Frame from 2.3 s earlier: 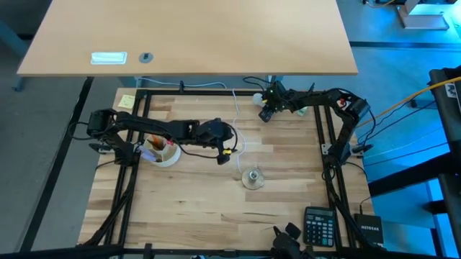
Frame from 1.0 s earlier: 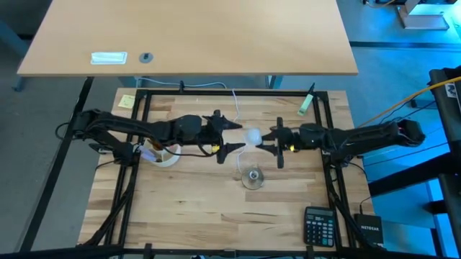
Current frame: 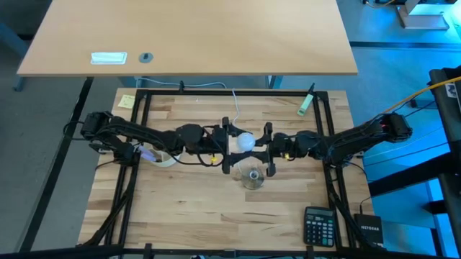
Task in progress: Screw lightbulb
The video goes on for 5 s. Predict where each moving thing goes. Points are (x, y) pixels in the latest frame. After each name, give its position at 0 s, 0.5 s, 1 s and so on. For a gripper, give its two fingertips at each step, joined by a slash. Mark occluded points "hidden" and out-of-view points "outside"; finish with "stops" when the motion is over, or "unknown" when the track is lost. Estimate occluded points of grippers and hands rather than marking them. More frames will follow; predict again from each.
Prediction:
white lightbulb: (246, 142) (246, 142) (246, 142) (246, 145) (238, 160) (238, 162) (238, 163) (238, 164) (238, 160) (240, 154) (242, 153)
round lamp socket with white cord: (253, 178) (253, 178) (253, 178) (253, 178) (253, 178) (252, 179) (252, 180) (250, 180) (249, 173) (247, 165) (245, 163)
robot's left gripper: (252, 136)/(253, 154) (252, 135)/(253, 153) (252, 135)/(252, 151) (250, 138)/(253, 153) (242, 152)/(246, 167) (241, 156)/(245, 171) (242, 157)/(246, 171) (241, 157)/(245, 171) (240, 153)/(245, 167) (244, 145)/(252, 157) (240, 144)/(249, 155)
robot's right gripper: (244, 151)/(244, 146) (244, 151)/(244, 145) (244, 152)/(244, 145) (257, 161)/(257, 145) (266, 179)/(265, 166) (258, 182)/(256, 169) (253, 188)/(249, 176) (250, 188)/(246, 178) (244, 175)/(243, 167) (239, 167)/(239, 158) (235, 166)/(236, 158)

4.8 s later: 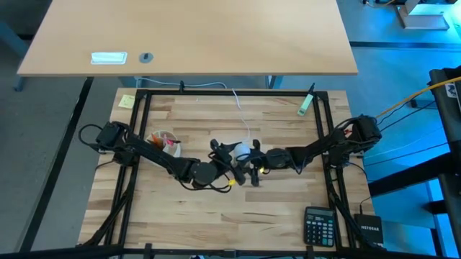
white lightbulb: (242, 153) (242, 153) (242, 153) (246, 163) (251, 176) (254, 184) (253, 188) (252, 187) (251, 182) (250, 177) (249, 173)
round lamp socket with white cord: (245, 163) (245, 163) (245, 163) (246, 175) (248, 190) (251, 200) (253, 204) (252, 203) (251, 200) (249, 196) (247, 187)
robot's left gripper: (242, 144)/(251, 154) (239, 145)/(248, 155) (241, 147)/(250, 157) (250, 156)/(255, 169) (255, 170)/(257, 184) (260, 181)/(258, 196) (260, 187)/(254, 201) (260, 184)/(254, 196) (259, 185)/(251, 200) (259, 182)/(252, 198) (256, 175)/(253, 191)
robot's right gripper: (235, 166)/(236, 158) (235, 166)/(236, 158) (236, 167)/(237, 159) (240, 175)/(239, 166) (245, 190)/(242, 181) (250, 202)/(244, 194) (256, 209)/(249, 201) (252, 204)/(246, 196) (251, 203)/(245, 194) (249, 200)/(244, 191) (245, 191)/(242, 181)

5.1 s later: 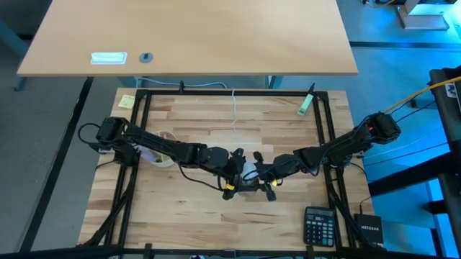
white lightbulb: (249, 172) (243, 176) (243, 176) (243, 176) (242, 176) (241, 175) (239, 174) (237, 173) stops
round lamp socket with white cord: (246, 185) (243, 185) (243, 185) (243, 185) (243, 185) (243, 185) (243, 184) (240, 182) (236, 180) stops
robot's left gripper: (255, 174)/(252, 190) (253, 170)/(251, 187) (252, 170)/(251, 186) (252, 171)/(251, 187) (252, 171)/(251, 189) (251, 169)/(250, 189) (247, 166)/(246, 186) (236, 158)/(236, 178) (229, 158)/(230, 178) (225, 157)/(227, 175) (230, 161)/(231, 179)
robot's right gripper: (245, 189)/(242, 179) (240, 188)/(238, 179) (240, 188)/(238, 179) (240, 188)/(238, 179) (240, 188)/(238, 179) (240, 188)/(238, 179) (241, 188)/(239, 179) (241, 187)/(239, 178) (233, 183)/(232, 174) (228, 182)/(228, 173) (227, 180)/(227, 172)

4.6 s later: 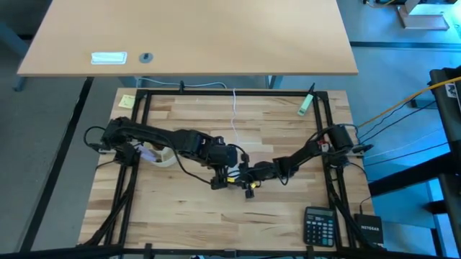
robot's left gripper: (227, 157)/(229, 176) (231, 160)/(232, 178) (230, 163)/(232, 180) (231, 164)/(232, 179) (231, 165)/(230, 180) (231, 167)/(230, 179) (233, 171)/(227, 181) (238, 172)/(228, 179) (235, 167)/(232, 178) (236, 168)/(235, 178) (230, 168)/(231, 178)

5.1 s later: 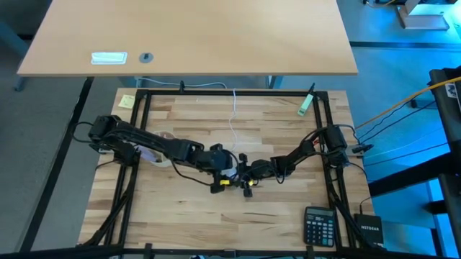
white lightbulb: (229, 169) (230, 170) (230, 173) (230, 179) (233, 189) (238, 197) (238, 198) (234, 191) (229, 179) (226, 172) (226, 175)
round lamp socket with white cord: (236, 178) (236, 178) (235, 179) (234, 187) (237, 204) (246, 215) (248, 217) (242, 203) (238, 188) (238, 178) (241, 177)
robot's left gripper: (230, 168)/(231, 178) (232, 171)/(232, 181) (231, 171)/(231, 182) (232, 176)/(231, 186) (236, 186)/(232, 196) (241, 192)/(234, 201) (243, 192)/(235, 202) (236, 188)/(232, 198) (232, 173)/(232, 183) (229, 166)/(230, 177) (230, 170)/(231, 180)
robot's right gripper: (228, 182)/(227, 174) (228, 182)/(227, 174) (227, 182)/(226, 174) (229, 188)/(227, 180) (235, 207)/(230, 201) (246, 216)/(238, 213) (250, 218)/(241, 215) (238, 206)/(232, 199) (235, 192)/(232, 184) (236, 177)/(235, 169) (237, 180)/(236, 167)

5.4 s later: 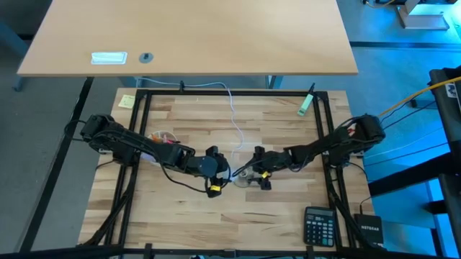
white lightbulb: (226, 174) (228, 174) (231, 174) (232, 173) (232, 173) (231, 172) (230, 168) (227, 163) (223, 158) stops
round lamp socket with white cord: (242, 177) (242, 177) (242, 177) (239, 177) (238, 178) (238, 177) (236, 175) (233, 169) (229, 164) stops
robot's left gripper: (230, 170)/(231, 180) (230, 169)/(231, 180) (233, 169)/(234, 179) (233, 169)/(234, 179) (234, 168)/(235, 178) (234, 168)/(235, 178) (234, 165)/(235, 175) (230, 158)/(235, 167) (224, 152)/(230, 160) (224, 153)/(229, 161) (220, 154)/(225, 163)
robot's right gripper: (247, 180)/(246, 166) (253, 177)/(252, 164) (249, 177)/(248, 164) (242, 180)/(241, 166) (237, 183)/(235, 169) (235, 183)/(234, 172) (233, 180)/(232, 172) (231, 172)/(231, 164) (224, 165)/(226, 157) stops

